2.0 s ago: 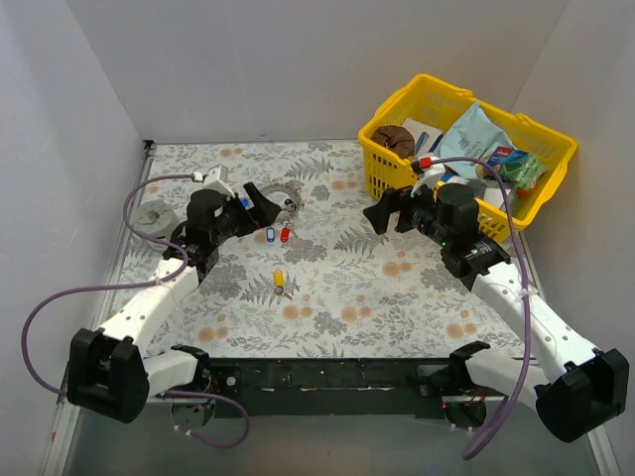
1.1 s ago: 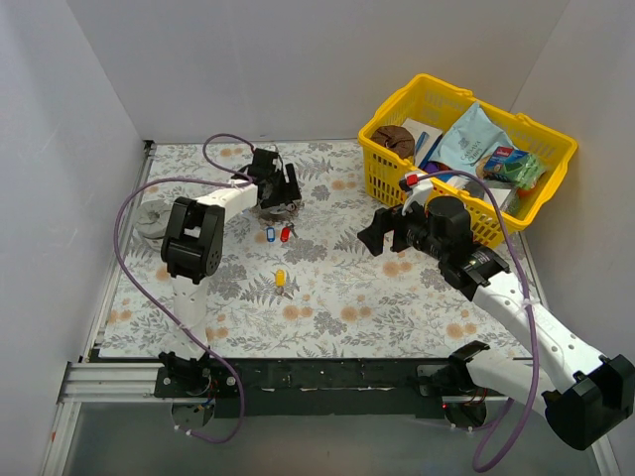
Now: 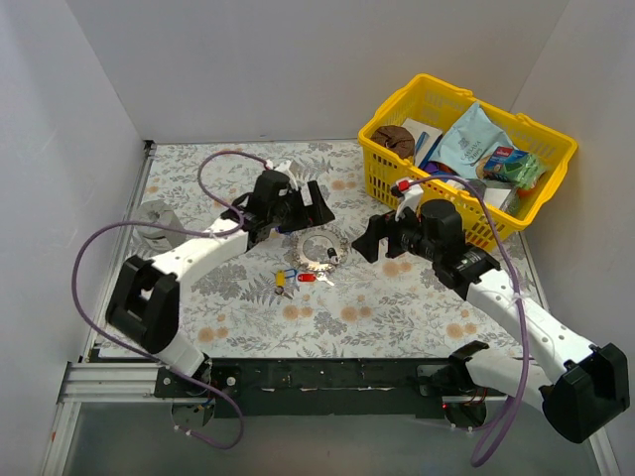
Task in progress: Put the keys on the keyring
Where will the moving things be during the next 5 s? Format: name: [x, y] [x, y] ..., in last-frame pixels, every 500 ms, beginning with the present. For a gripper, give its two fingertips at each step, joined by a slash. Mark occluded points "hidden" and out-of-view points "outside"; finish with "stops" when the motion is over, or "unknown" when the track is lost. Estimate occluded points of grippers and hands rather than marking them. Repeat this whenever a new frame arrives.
large metal keyring with tagged keys: [320, 249] [320, 249] [319, 249] [321, 255] [326, 264] [328, 268] [328, 268] [328, 268] [331, 268] [332, 272] [330, 278]
robot's left gripper: [304, 223]/[332, 216] [247, 277]/[273, 260] [253, 274]/[277, 258] [254, 274]/[278, 258] [254, 263]/[279, 249] [262, 245]/[284, 234] [287, 248]/[315, 238] [292, 273]/[319, 268] [302, 276]/[314, 274] [305, 283]/[312, 282] [300, 270]/[321, 268]
robot's right gripper: [352, 243]/[377, 231] [317, 262]/[339, 249] [310, 264]/[319, 258] [319, 279]/[326, 274] [319, 254]/[338, 241] [354, 251]/[376, 243] [353, 260]/[374, 253] [349, 265]/[369, 258] [348, 268]/[367, 261] [347, 269]/[366, 261] [344, 275]/[362, 266]

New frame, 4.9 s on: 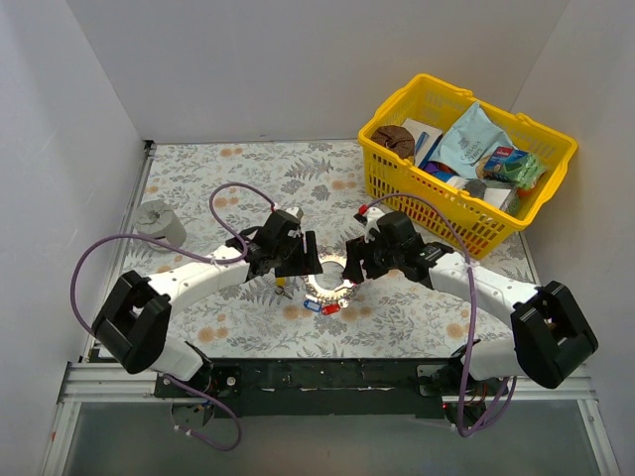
large metal keyring with tagged keys: [330, 278] [330, 278] [331, 277] [338, 277] [341, 281] [343, 282] [343, 282] [342, 285] [347, 290] stops
robot's left gripper: [300, 272]/[320, 270] [298, 277]/[320, 274] [299, 281]/[319, 278] [312, 269]/[330, 267] [324, 258]/[343, 257] [312, 251]/[332, 250] [298, 272]/[319, 270] [315, 268]/[335, 266] [327, 263]/[347, 263] [315, 247]/[338, 247] [302, 287]/[319, 288]
robot's right gripper: [344, 275]/[362, 266] [344, 276]/[363, 268] [347, 281]/[360, 276] [345, 294]/[354, 290] [330, 308]/[342, 301] [330, 283]/[349, 272] [347, 278]/[368, 271] [352, 291]/[370, 285] [354, 299]/[372, 294] [348, 288]/[365, 282] [340, 286]/[355, 278]

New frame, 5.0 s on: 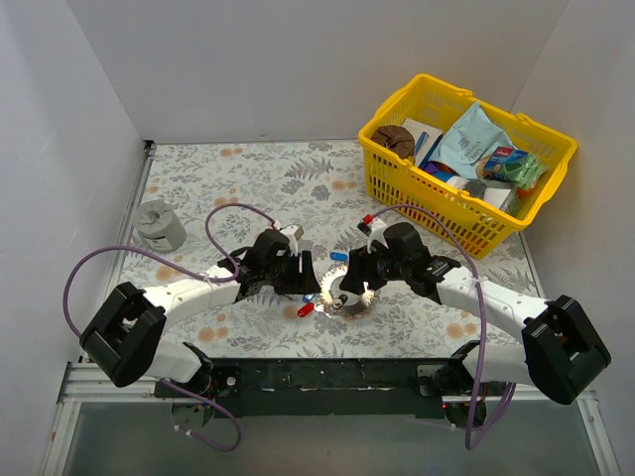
robot's left gripper: [303, 288]/[319, 288] [310, 286]/[321, 287] [313, 289]/[318, 290] [314, 294]/[315, 294] [318, 282]/[319, 282] [326, 265]/[327, 266] [331, 267]/[332, 269] [335, 269]/[336, 270] stops
robot's right gripper: [340, 286]/[355, 278] [339, 283]/[354, 275] [339, 282]/[354, 275] [340, 283]/[355, 276] [338, 283]/[352, 275] [334, 276]/[343, 262] [341, 271]/[344, 258] [341, 277]/[341, 268] [340, 274]/[340, 268] [346, 274]/[344, 261] [346, 277]/[344, 268]

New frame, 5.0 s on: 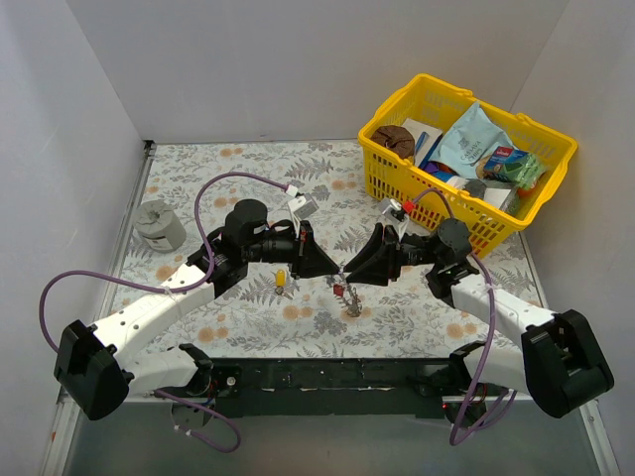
large metal keyring with tagged keys: [347, 294] [347, 294] [343, 291] [338, 283] [340, 280] [342, 286] [345, 285] [343, 277] [343, 280] [344, 271] [345, 269]
robot's left gripper: [338, 269]/[339, 270] [339, 270]/[339, 271] [337, 267]/[340, 271] [324, 240]/[336, 259] [338, 246]/[341, 256] [339, 248]/[340, 252] [337, 250]/[337, 252] [329, 249]/[330, 250] [335, 253]/[336, 254] stops
robot's right gripper: [346, 277]/[344, 268] [343, 271]/[343, 270] [341, 269]/[341, 269] [345, 264]/[345, 264] [349, 255]/[349, 255] [351, 269]/[351, 269] [350, 264]/[350, 264] [348, 256]/[348, 256] [349, 252]/[349, 252] [349, 249]/[349, 249] [349, 246]/[349, 246]

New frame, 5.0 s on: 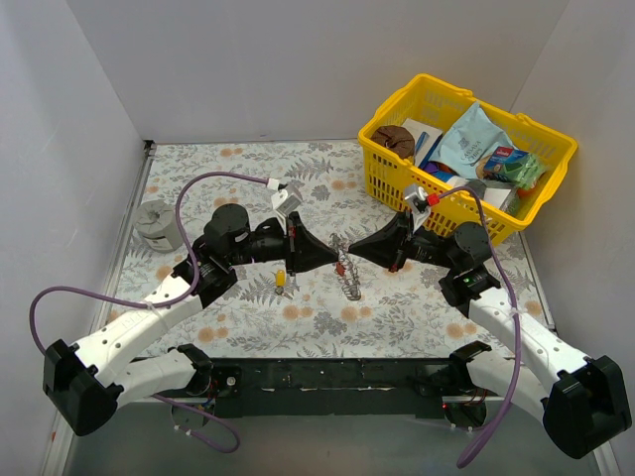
large metal keyring with tagged keys: [345, 269] [343, 269] [343, 279] [345, 284] [346, 280] stops
robot's left gripper: [338, 255]/[339, 257] [336, 260]/[337, 263] [331, 239]/[336, 250] [336, 238]/[338, 244] [335, 241]/[338, 247] [338, 243]/[340, 247] [339, 244]/[341, 248] [340, 248]/[341, 250] [341, 252]/[342, 257] stops
robot's right gripper: [349, 246]/[349, 246] [349, 245]/[349, 245] [350, 256]/[350, 256] [352, 261]/[352, 261] [351, 255]/[351, 255] stops

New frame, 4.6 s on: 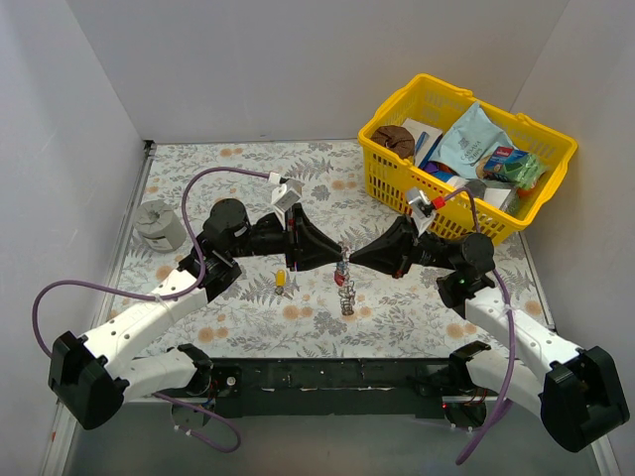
large metal keyring with tagged keys: [345, 280] [346, 279] [346, 278] [345, 279] [346, 280] [344, 292] [342, 300] [337, 293] [334, 291] [341, 298] [341, 299]
robot's left gripper: [342, 249]/[343, 255] [344, 253]/[344, 255] [342, 253]/[342, 255] [341, 253]/[341, 255] [342, 255]/[343, 257] [325, 231]/[342, 252] [311, 226]/[334, 243] [305, 247]/[327, 264] [317, 257]/[330, 282] [319, 268]/[327, 295] [321, 267]/[328, 296]
robot's right gripper: [350, 256]/[350, 256] [349, 255]/[349, 255] [350, 258]/[349, 251] [350, 261]/[348, 248] [347, 257]/[347, 253] [341, 264]/[341, 264] [336, 274]/[336, 274] [338, 268]/[338, 268] [341, 275]/[341, 275] stops

